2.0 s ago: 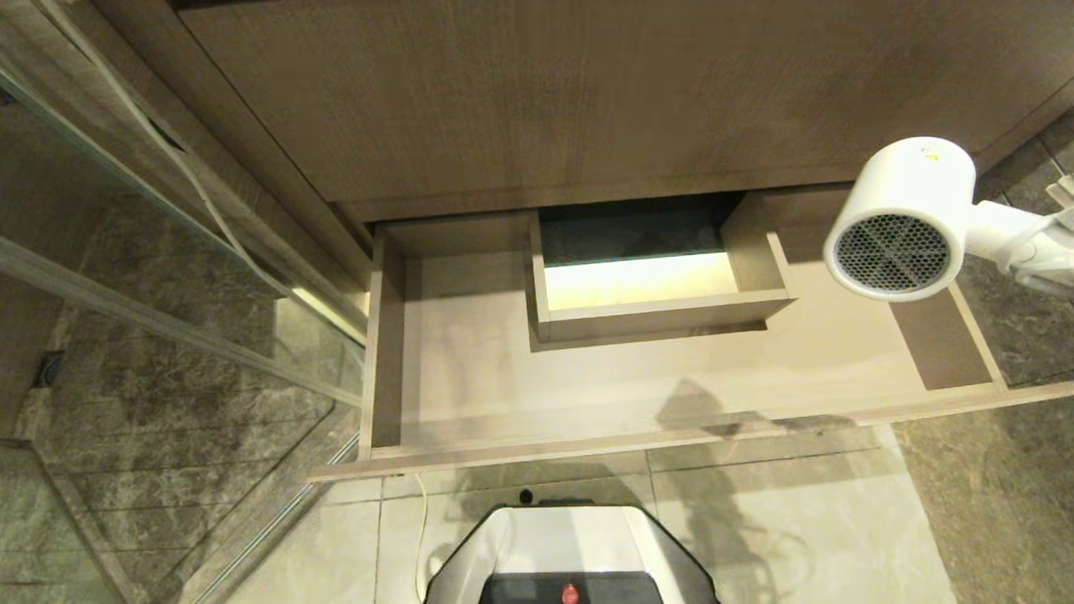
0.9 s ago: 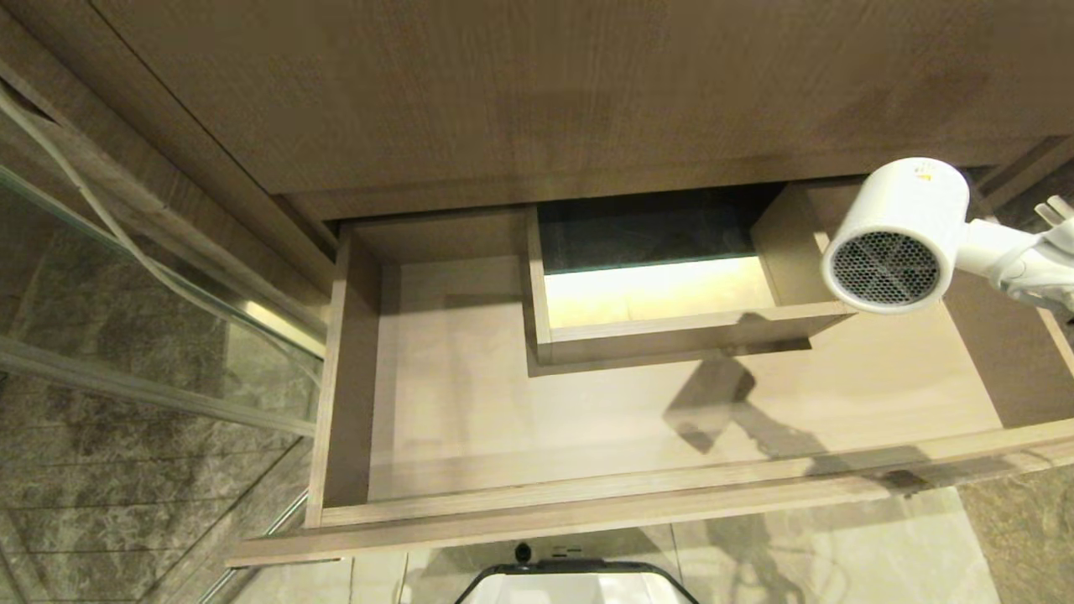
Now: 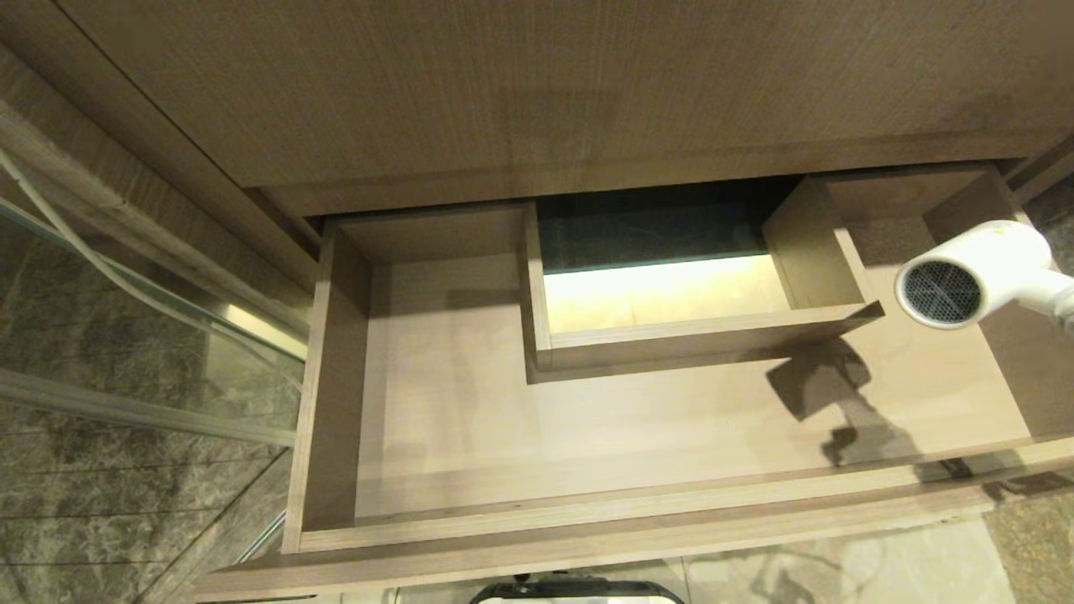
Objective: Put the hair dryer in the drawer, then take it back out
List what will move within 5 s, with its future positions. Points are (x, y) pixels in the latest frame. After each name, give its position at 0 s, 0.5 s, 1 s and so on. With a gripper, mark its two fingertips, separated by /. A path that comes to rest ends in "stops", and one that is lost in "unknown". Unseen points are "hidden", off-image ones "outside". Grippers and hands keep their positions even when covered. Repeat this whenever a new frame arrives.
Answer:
white hair dryer: (997, 277) (1017, 277) (1016, 271) (998, 278) (978, 288) (945, 288) (931, 291) stops
robot's right gripper: outside outside outside outside (1057, 312)/outside (990, 311)/(1031, 298) (958, 314)/(1013, 297) (1000, 302)/outside outside outside outside

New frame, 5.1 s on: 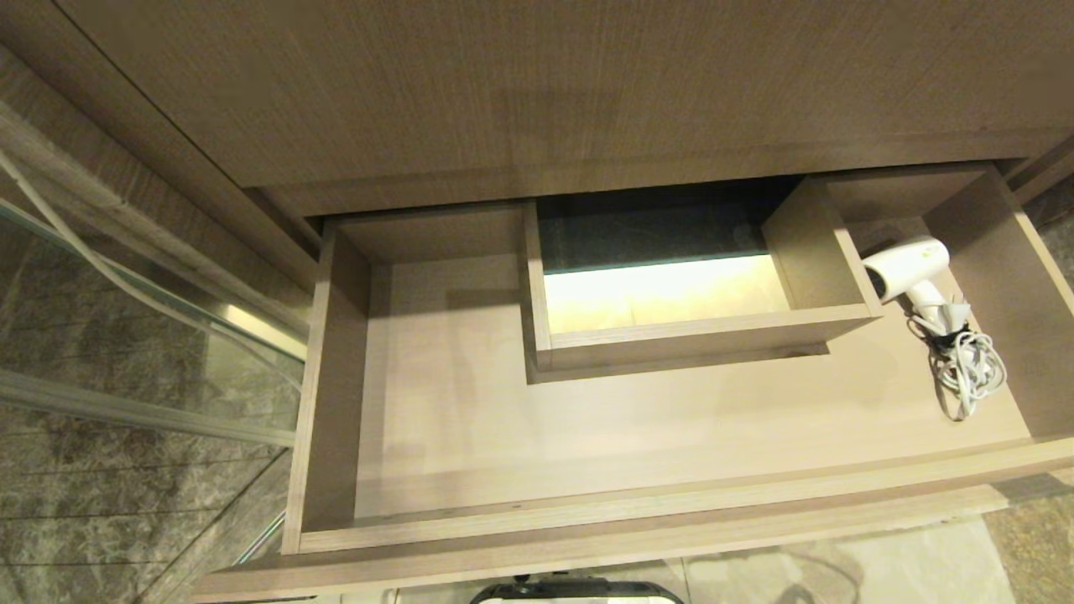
white hair dryer: (928, 294) (928, 294) (909, 257) (885, 212) (871, 185) hidden hidden hidden hidden hidden hidden
wooden drawer: (680, 381) (680, 381) (672, 339) (663, 286) (653, 231) (647, 195) stops
robot's right gripper: outside outside outside outside outside (1072, 267)/outside outside outside outside outside outside

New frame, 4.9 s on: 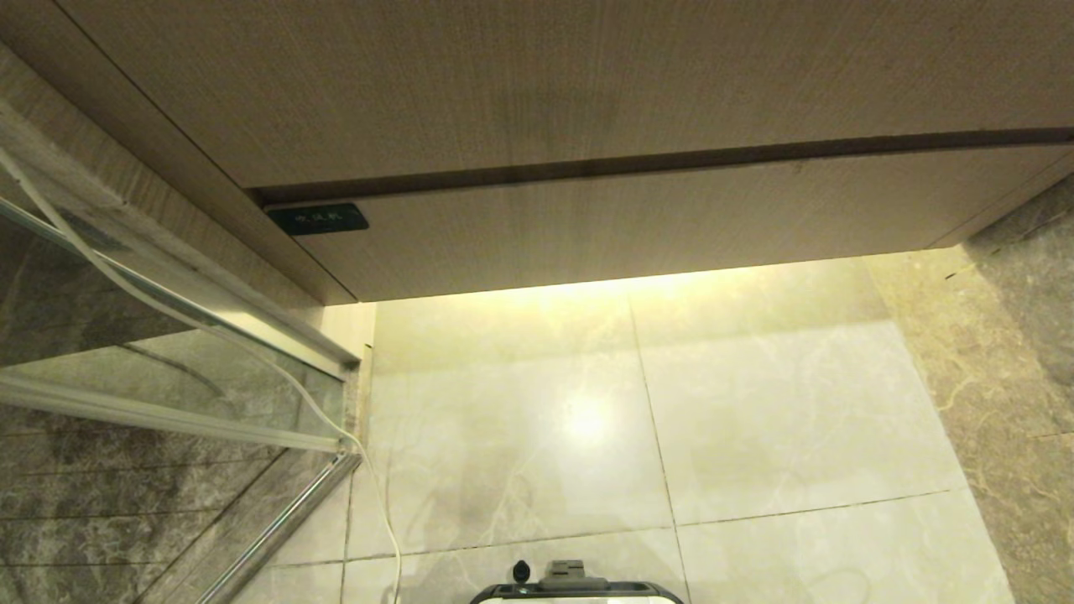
robot's right gripper: outside outside outside outside outside outside (892, 275)/(940, 210) (775, 241)/(822, 155) (753, 240)/(795, 143) (729, 257)/(763, 164) (720, 240)/(753, 150)

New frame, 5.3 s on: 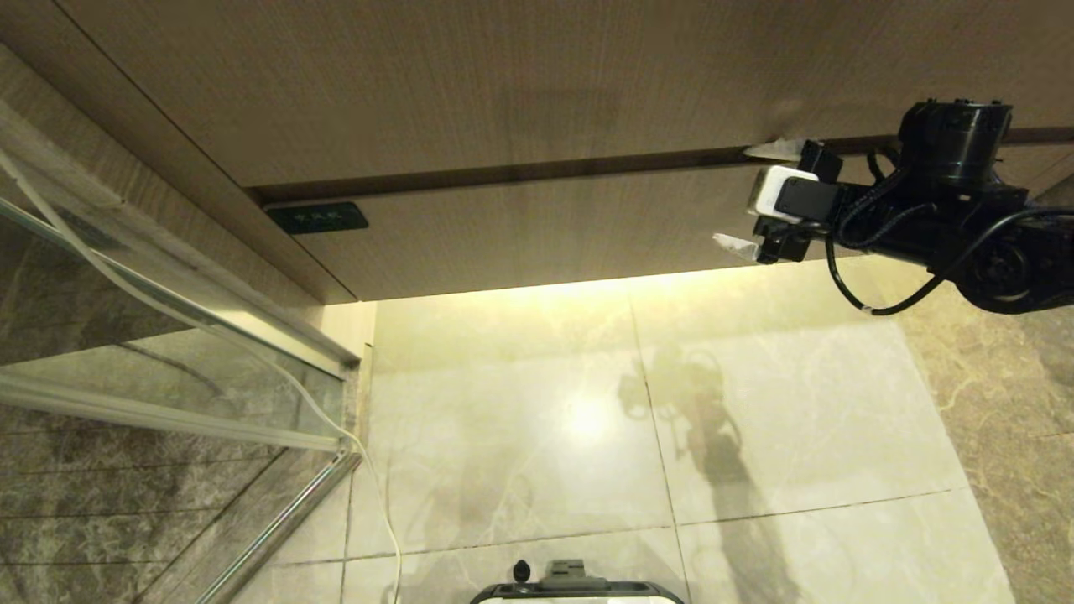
white hair dryer: hidden hidden hidden hidden hidden (874, 195) (881, 205) (897, 236) (913, 268) (925, 290) (928, 294)
wooden drawer: (646, 188) (646, 188) (646, 189) (647, 196) (651, 222) (656, 248) (662, 278) (668, 315) (674, 351) (678, 375) (680, 381)
robot's right gripper: (717, 233)/(751, 146) (712, 235)/(745, 154) (723, 251)/(756, 175) (731, 262)/(765, 187) (740, 278)/(776, 203) (755, 307)/(793, 232) (812, 359)/(849, 270) (955, 459)/(1017, 354) outside outside outside

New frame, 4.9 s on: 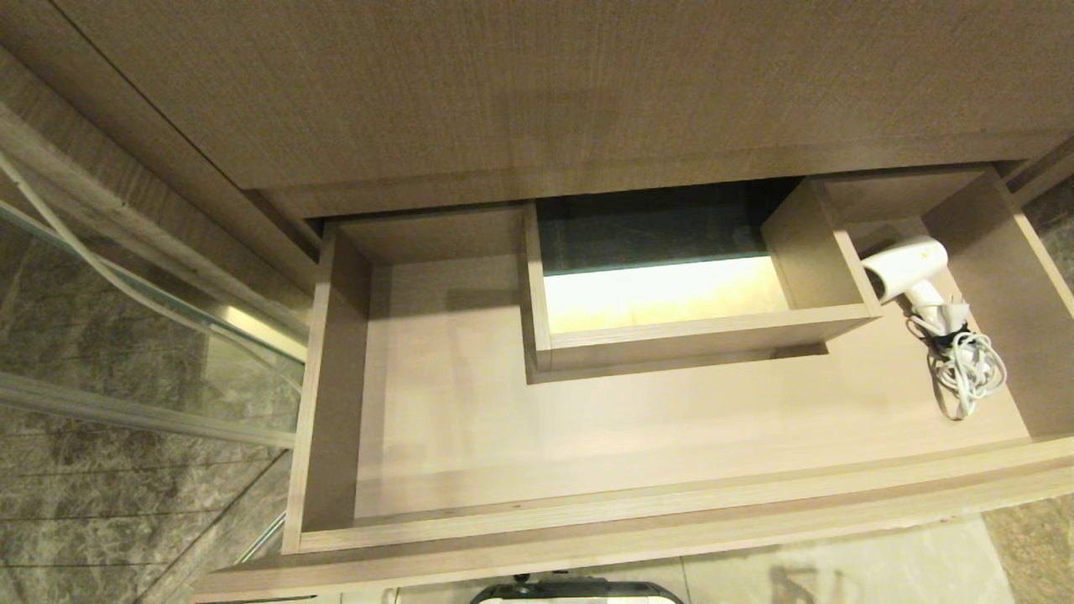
robot's right gripper: outside outside outside (1064, 263)/outside (1020, 315)/outside (1016, 353)/outside (972, 341)/(1042, 312) (934, 326)/(995, 297) (904, 339)/(959, 312) (900, 329)/(931, 313) (922, 307)/(947, 294)

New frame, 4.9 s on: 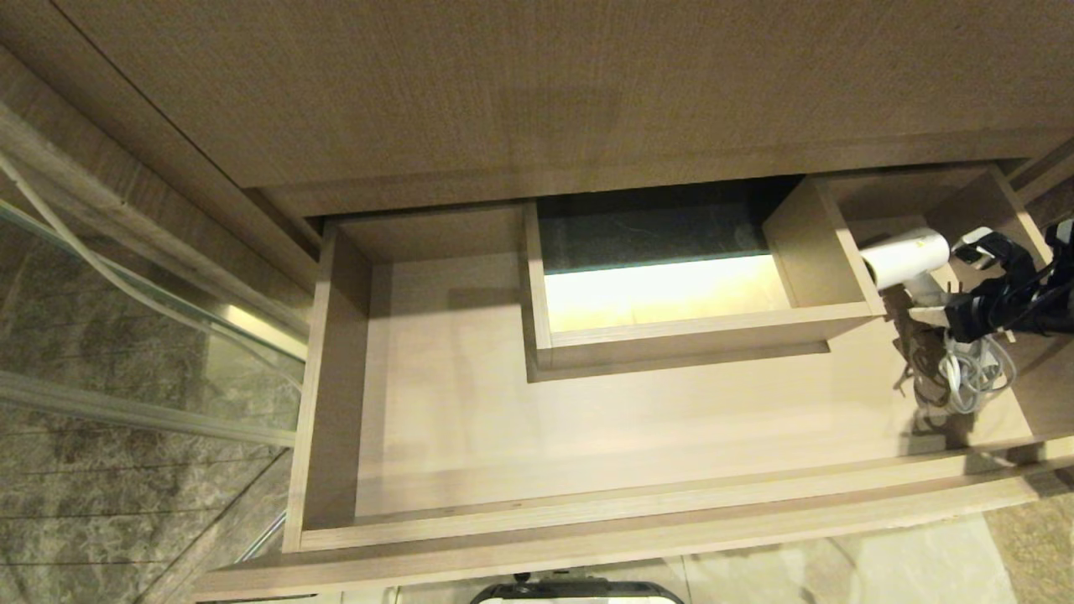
white hair dryer: (926, 287) (960, 260) (1000, 241) (1046, 223) (1071, 211) (1072, 214) (1072, 220) (1072, 225) stops
wooden drawer: (680, 381) (680, 381) (680, 381) (680, 381) (680, 381) (680, 381) (680, 381) (675, 389) (675, 391) (671, 393) (665, 398)
robot's right gripper: (918, 311)/(943, 298) (955, 283)/(983, 270) (1007, 268)/(1041, 253) (1067, 259)/outside outside outside outside outside outside stops

